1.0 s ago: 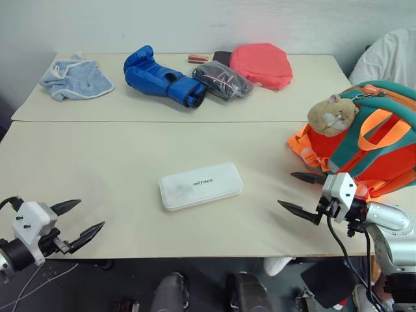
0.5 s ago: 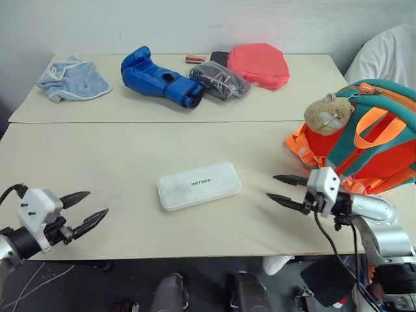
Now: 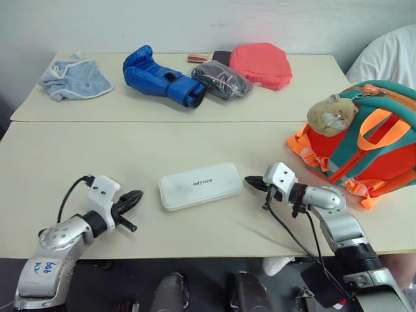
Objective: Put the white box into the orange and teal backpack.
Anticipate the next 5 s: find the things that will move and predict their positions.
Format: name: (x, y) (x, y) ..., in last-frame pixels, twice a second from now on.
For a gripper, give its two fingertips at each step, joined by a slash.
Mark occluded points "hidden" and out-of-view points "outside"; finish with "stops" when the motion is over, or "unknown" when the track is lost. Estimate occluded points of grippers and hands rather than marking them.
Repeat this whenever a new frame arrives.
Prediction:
white box: (201, 187) (201, 190) (204, 194) (205, 195) (199, 191) (203, 185) (194, 175) (178, 163) (136, 151) (97, 147) (120, 139)
orange and teal backpack: (367, 140) (367, 140) (367, 140) (367, 140) (371, 143) (372, 144) (371, 143) (363, 141) (334, 134) (264, 147) (249, 148)
plush hamster keychain: (332, 116) (332, 116) (332, 116) (332, 116) (338, 118) (339, 118) (337, 118) (327, 115) (287, 106) (223, 151) (210, 161)
left gripper: (141, 191)/(143, 193) (158, 188)/(159, 190) (141, 201)/(140, 202) (158, 191)/(154, 192) (182, 181)/(178, 187) (193, 183)/(190, 187) (185, 179)/(182, 183) (169, 173)/(167, 177) (133, 160)/(132, 164) (97, 156)/(97, 161) (117, 154)/(117, 160)
right gripper: (245, 177)/(244, 179) (242, 188)/(242, 190) (260, 190)/(259, 192) (258, 190)/(258, 192) (243, 191)/(243, 193) (245, 195)/(244, 199) (306, 182)/(288, 191) (356, 162)/(322, 172) (282, 137)/(262, 143) (245, 184)/(237, 192) (238, 189)/(233, 197)

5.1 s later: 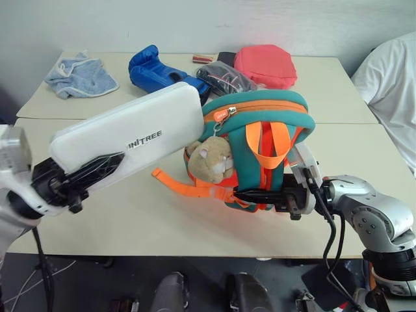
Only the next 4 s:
white box: (128, 137) (189, 136) (233, 134) hidden hidden hidden hidden hidden hidden
orange and teal backpack: (250, 147) (254, 146) (259, 145) (259, 146) (255, 147) (254, 145) (249, 144) (242, 147) (243, 146)
plush hamster keychain: (210, 160) (212, 159) (211, 156) (208, 154) (211, 158) (209, 149) (182, 128) (164, 145) (171, 157)
left gripper: (124, 153)/(124, 159) (182, 148)/(180, 149) (232, 134)/(231, 135) (231, 129)/(234, 145) (207, 136)/(216, 171) (196, 136)/(205, 163) (165, 124)/(171, 133) (153, 141)/(157, 147) (157, 156)/(165, 165)
right gripper: (238, 187)/(233, 194) (237, 186)/(232, 194) (237, 185)/(232, 192) (234, 184)/(230, 190) (236, 182)/(231, 189) (233, 181)/(229, 186) (232, 181)/(228, 185) (233, 182)/(229, 187) (240, 174)/(232, 180)

